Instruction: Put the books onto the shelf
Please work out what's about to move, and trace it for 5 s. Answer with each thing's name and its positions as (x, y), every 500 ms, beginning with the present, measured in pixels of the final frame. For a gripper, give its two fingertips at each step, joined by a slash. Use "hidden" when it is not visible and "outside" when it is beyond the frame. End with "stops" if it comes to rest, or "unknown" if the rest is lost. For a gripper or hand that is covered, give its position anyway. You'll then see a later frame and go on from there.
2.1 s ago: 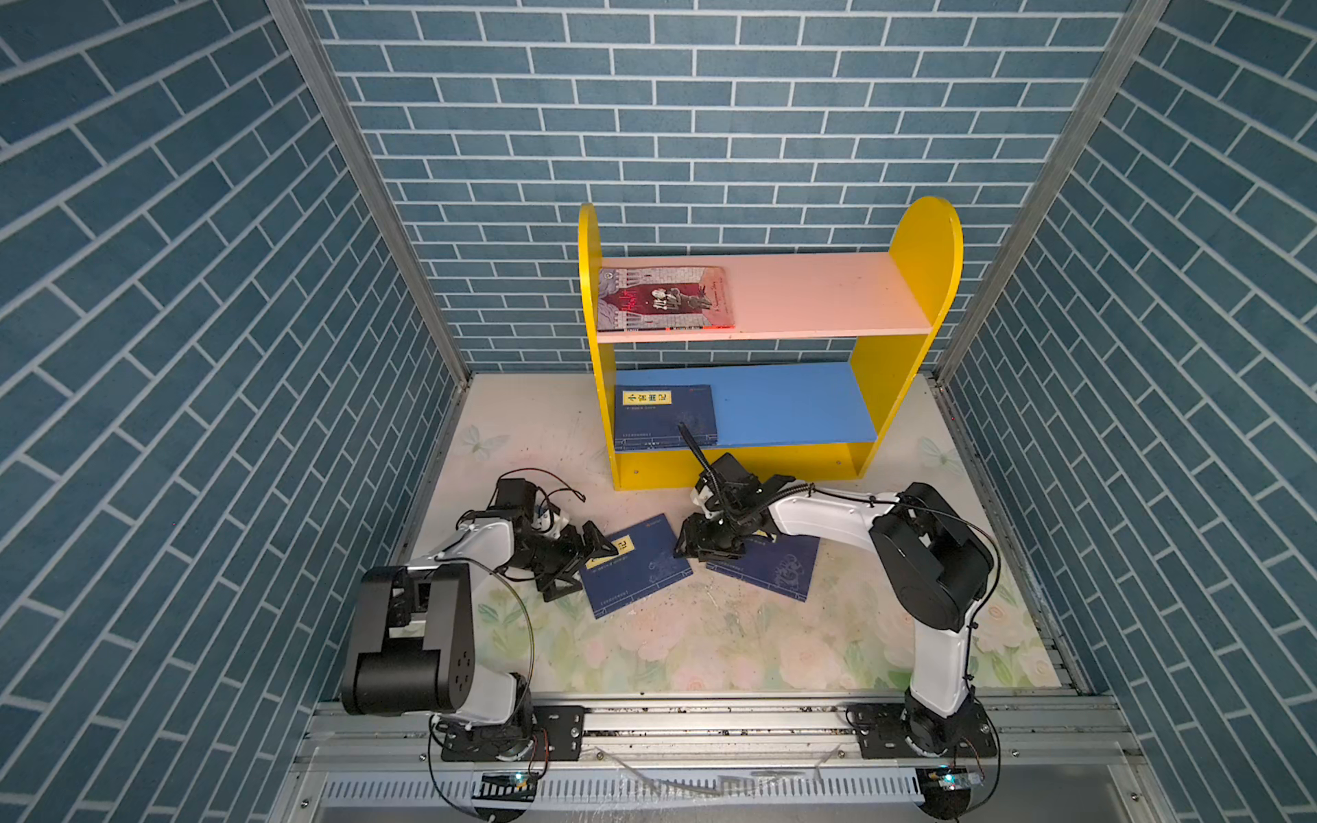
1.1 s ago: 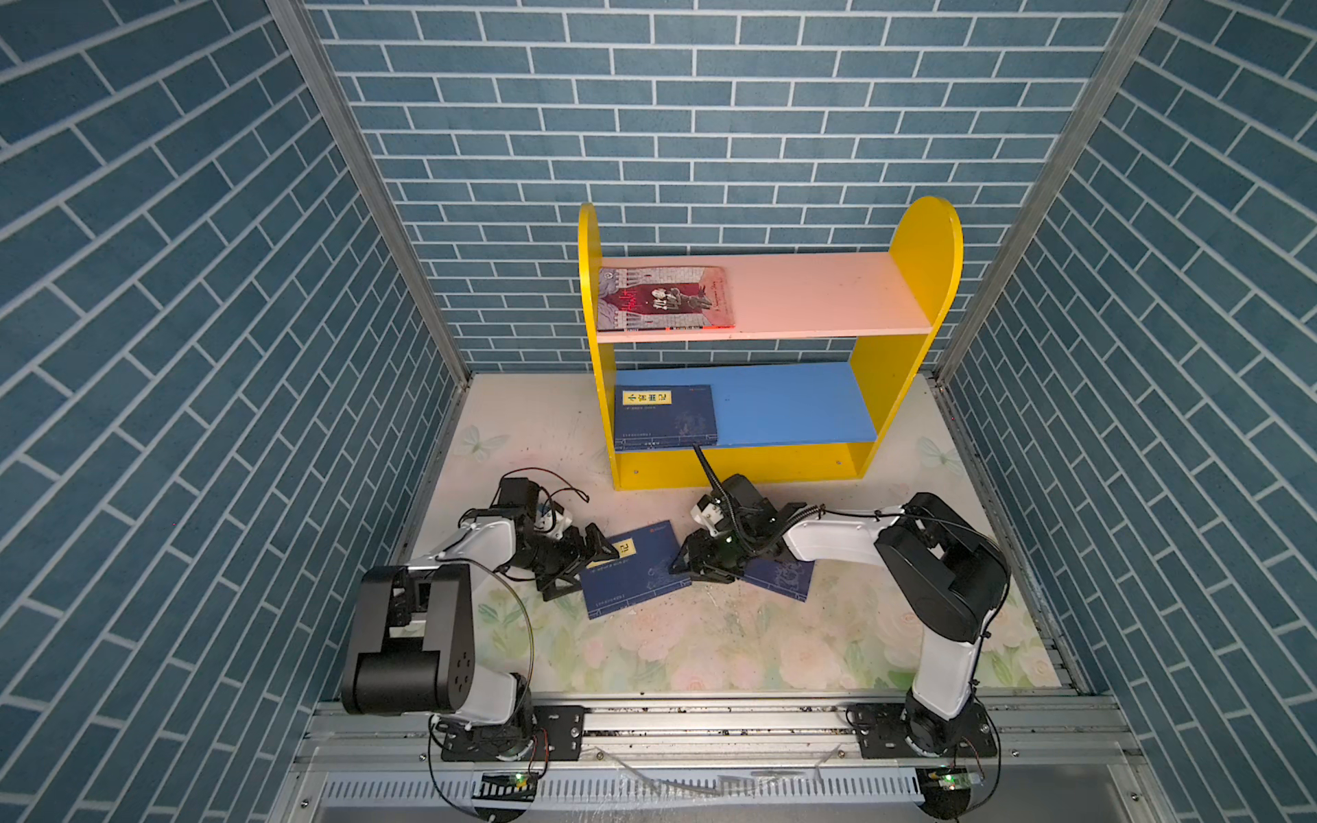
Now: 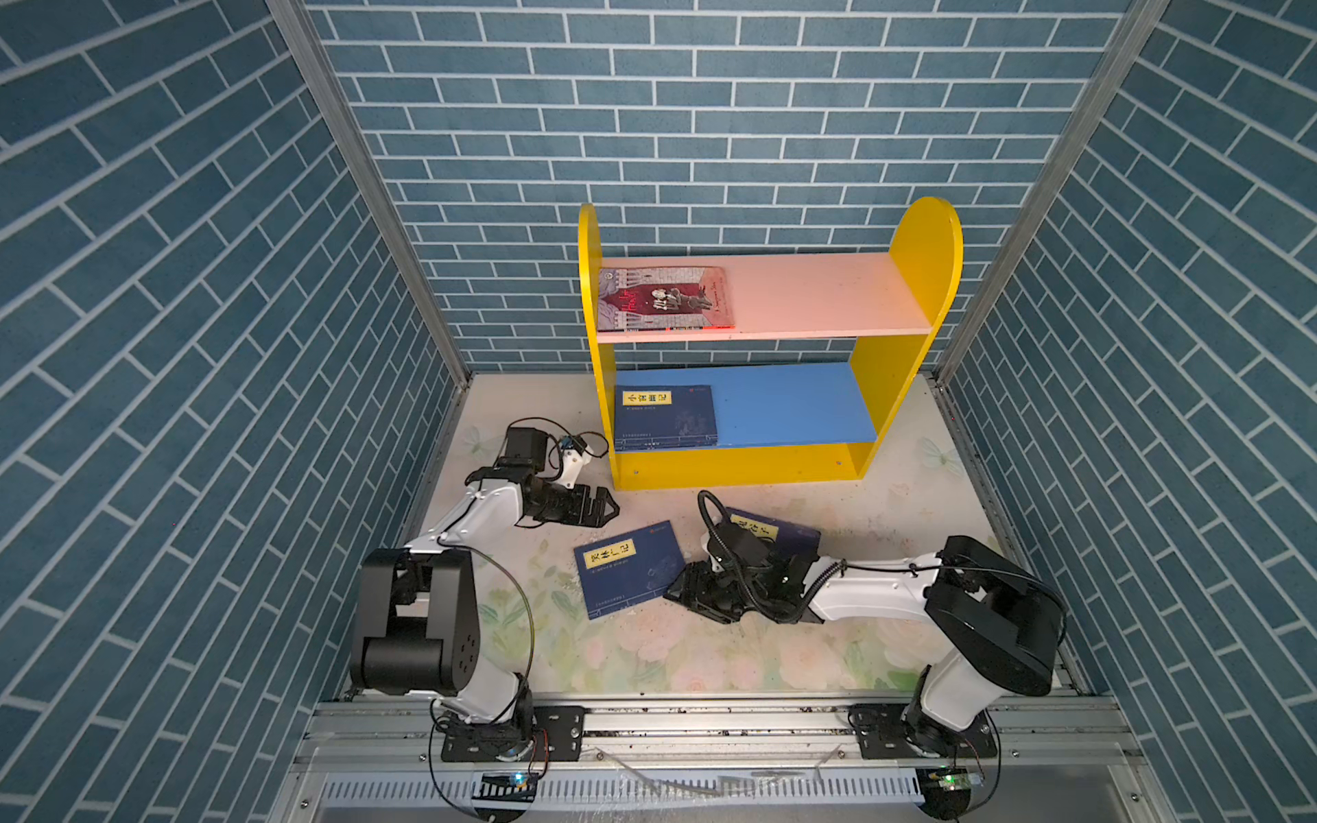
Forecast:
dark blue book with yellow label: (632, 568) (632, 568) (632, 568) (638, 568) (645, 569) (645, 570) (647, 570) (649, 570) (651, 567) (661, 534) (681, 472)
robot's left gripper: (578, 508)/(618, 511) (588, 518)/(625, 519) (592, 531)/(629, 528) (610, 543)/(643, 534) (612, 561)/(646, 552) (605, 559)/(642, 553) (611, 557)/(647, 548) (618, 561)/(652, 552) (596, 523)/(632, 515) (562, 486)/(596, 470) (563, 465)/(593, 445)
robot's right gripper: (665, 593)/(687, 604) (662, 595)/(683, 609) (663, 588)/(682, 605) (657, 576)/(673, 597) (655, 572)/(670, 594) (655, 570)/(668, 591) (654, 569)/(666, 589) (653, 567)/(662, 582) (662, 578)/(664, 580) (658, 544)/(660, 546) (697, 467)/(700, 469)

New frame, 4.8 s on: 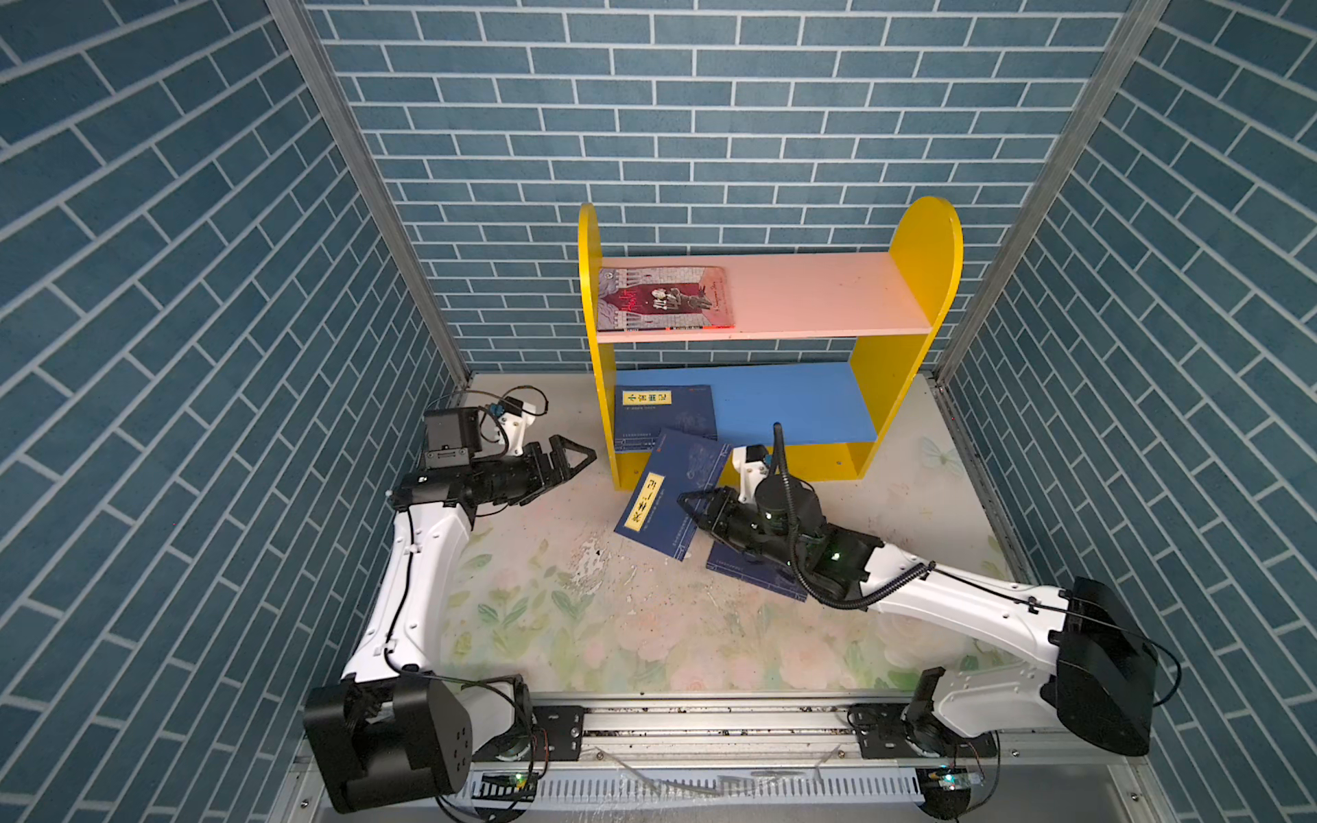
dark blue book with yellow label: (673, 492) (694, 442) (692, 415) (696, 395) (686, 391) (679, 397) (674, 404) (670, 408) stops
robot's left gripper: (562, 473)/(594, 454) (564, 460)/(592, 438) (566, 455)/(592, 434) stops
robot's right gripper: (681, 497)/(684, 499) (698, 448)/(700, 450) (696, 426)/(699, 429) (694, 403)/(696, 405) (683, 394)/(685, 397) (674, 395)/(676, 401) (672, 397)/(676, 411) (664, 403)/(669, 422) (657, 404)/(664, 433) (654, 400)/(662, 434) (648, 397)/(657, 433)

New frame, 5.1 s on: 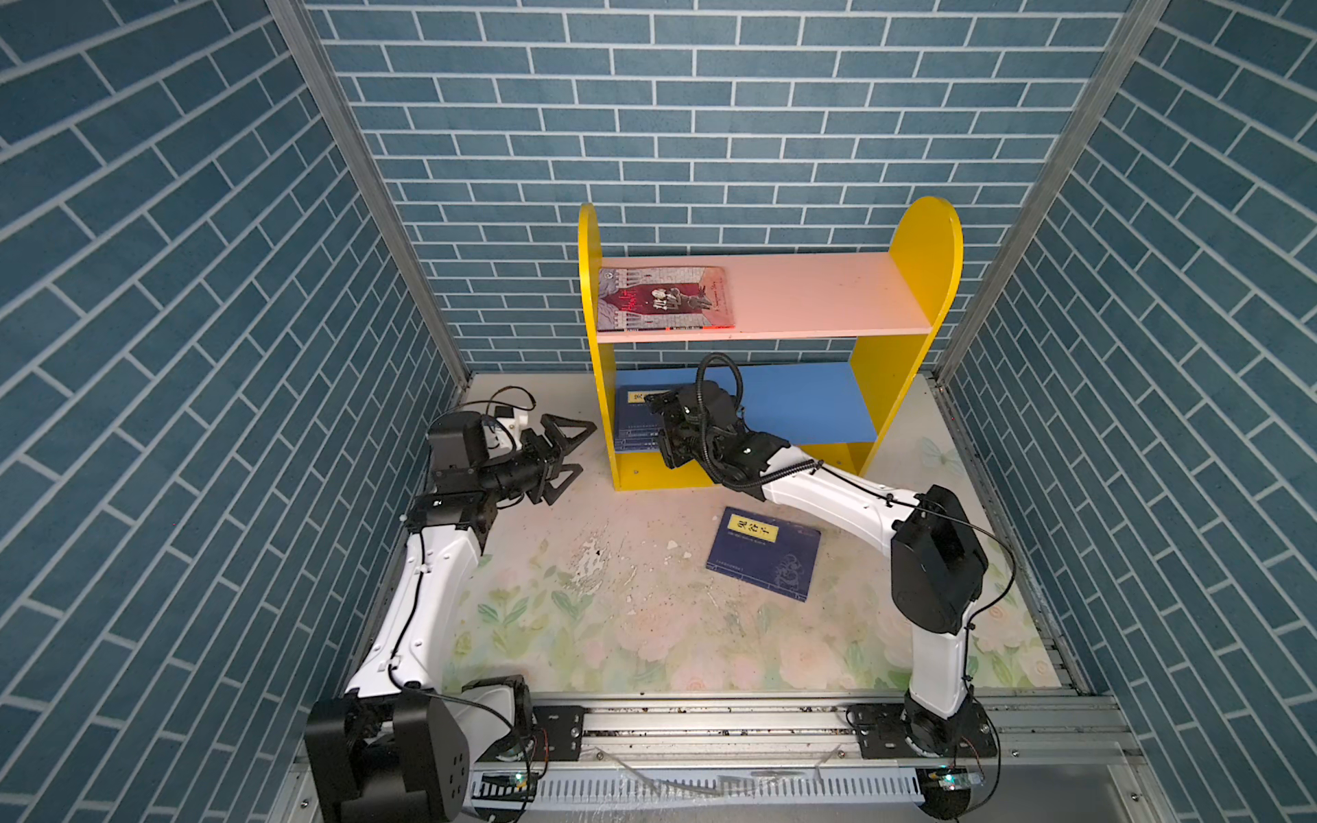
robot's right gripper: (647, 397)/(657, 433) (641, 406)/(652, 443) (654, 435)/(673, 459) (712, 462)/(735, 472) (730, 430)/(752, 440) (719, 415)/(737, 424) (713, 401)/(728, 409) stops

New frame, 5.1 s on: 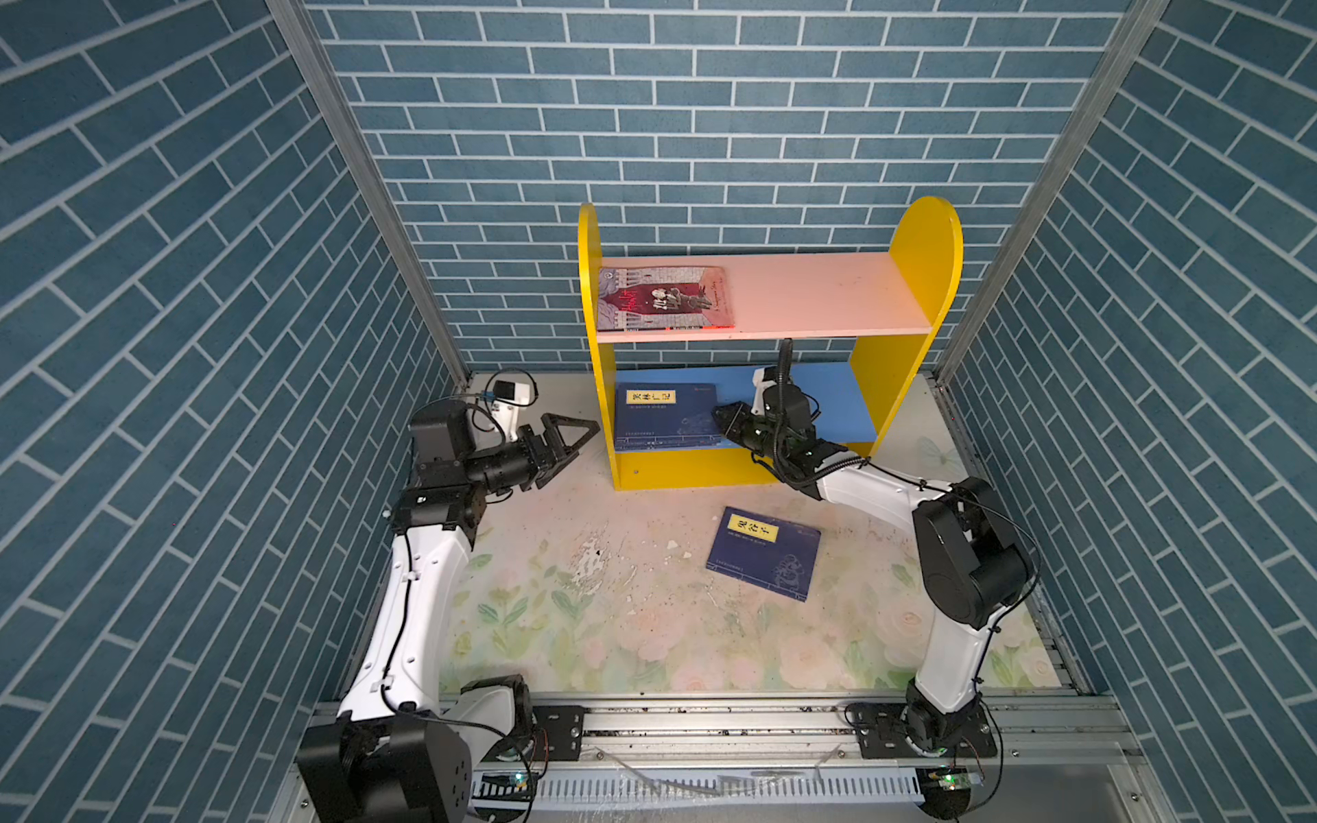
dark blue book with yellow label: (763, 551) (763, 551) (763, 551) (763, 551) (763, 551) (763, 551) (763, 551) (763, 551) (768, 551) (745, 558) (736, 561)
robot's left gripper: (578, 449)/(596, 426) (578, 451)/(597, 428) (578, 451)/(597, 429) (580, 462)/(604, 445) (662, 528)/(692, 536) (689, 544)/(726, 555) (696, 550)/(735, 560) (709, 549)/(746, 557) (718, 562)/(754, 564) (672, 548)/(714, 549) (672, 556)/(712, 556)
robot's right gripper: (713, 410)/(718, 412) (708, 407)/(713, 410) (725, 397)/(739, 404) (769, 449)/(786, 458) (807, 534)/(828, 549) (801, 562)/(824, 578) (809, 556)/(832, 574) (809, 554)/(832, 571) (794, 533)/(816, 548) (773, 541)/(794, 555) (775, 564)/(798, 578)

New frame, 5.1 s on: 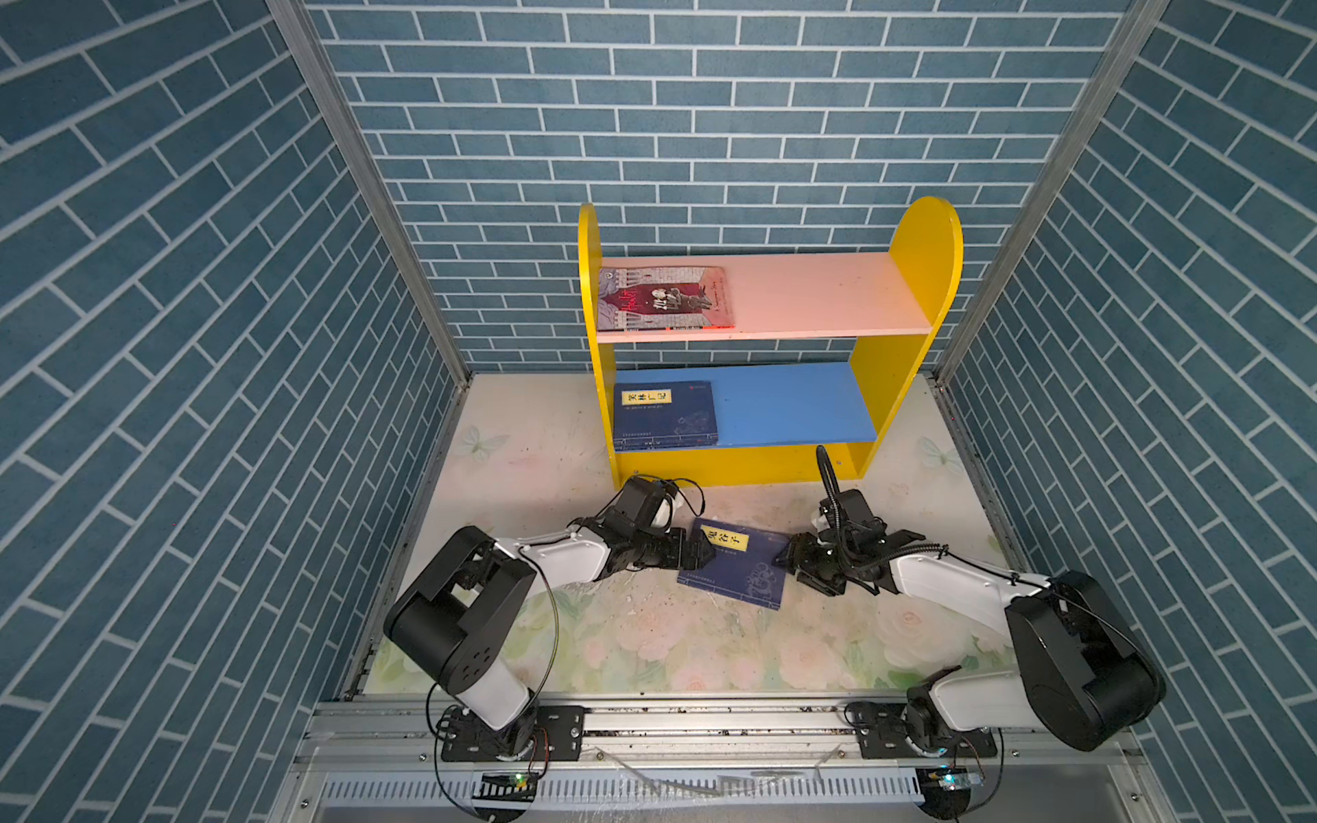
robot's left gripper: (675, 554)/(715, 555) (680, 549)/(719, 550) (674, 553)/(714, 554) (672, 552)/(712, 553) (670, 545)/(709, 545) (670, 545)/(710, 545) (670, 544)/(707, 544) (670, 545)/(706, 545) (682, 559)/(715, 561) (669, 552)/(710, 559) (699, 528)/(734, 556)
robot's right gripper: (773, 563)/(796, 577) (757, 549)/(775, 564) (754, 547)/(770, 561) (759, 562)/(778, 578) (744, 564)/(759, 580) (746, 563)/(757, 577) (751, 568)/(763, 581) (768, 569)/(785, 585) (763, 557)/(779, 574) (796, 551)/(818, 568) (795, 592)/(814, 610)

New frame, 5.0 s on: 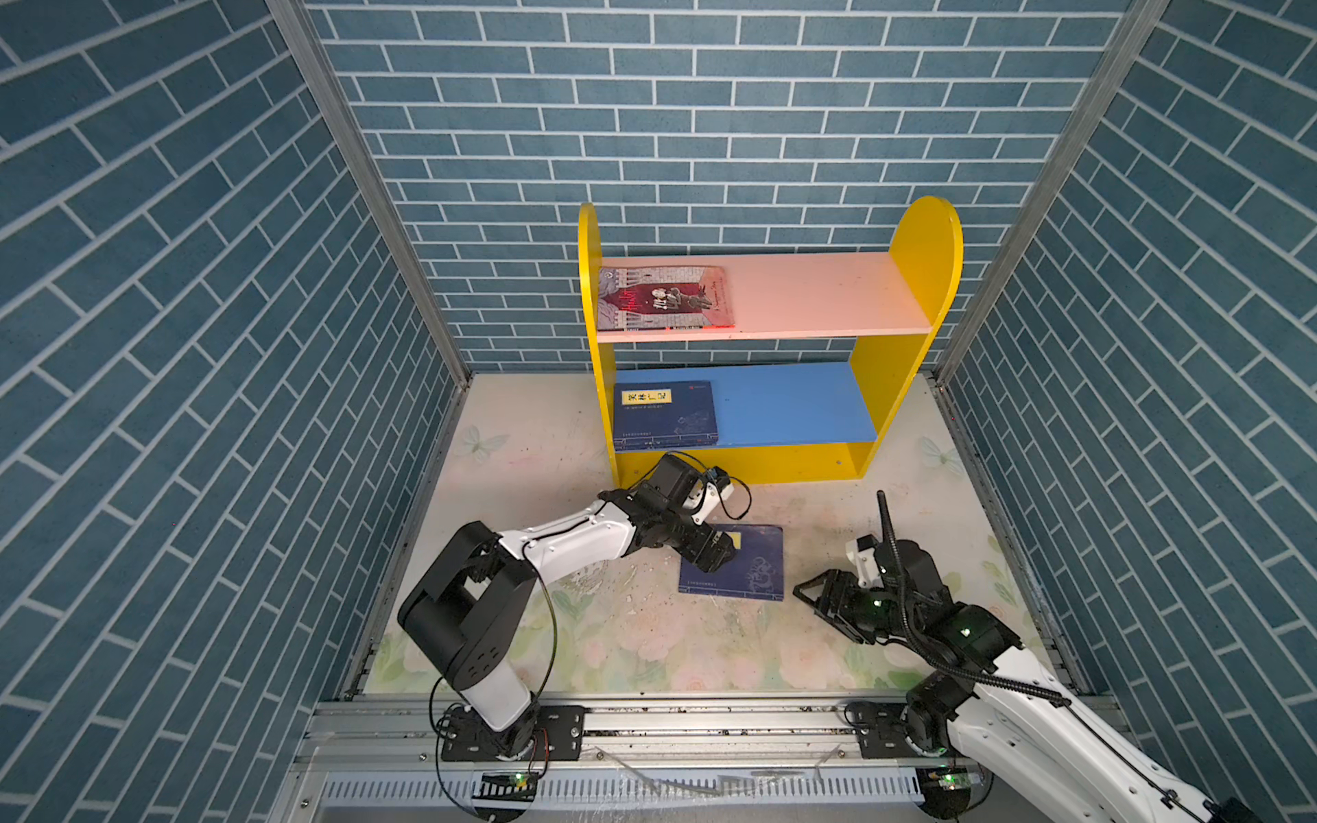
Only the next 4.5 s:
robot's left gripper: (699, 528)/(734, 556) (727, 515)/(753, 556) (727, 526)/(755, 563) (723, 525)/(750, 563) (720, 528)/(745, 565) (723, 543)/(750, 578) (719, 559)/(753, 582) (709, 564)/(748, 581) (716, 554)/(754, 570) (721, 554)/(756, 568)
robot's right gripper: (795, 592)/(814, 610) (776, 612)/(796, 631) (766, 605)/(787, 625) (766, 602)/(785, 622) (761, 603)/(780, 623) (763, 608)/(783, 630) (757, 598)/(776, 623) (751, 583)/(767, 609) (751, 578)/(764, 601) (749, 578)/(756, 593)

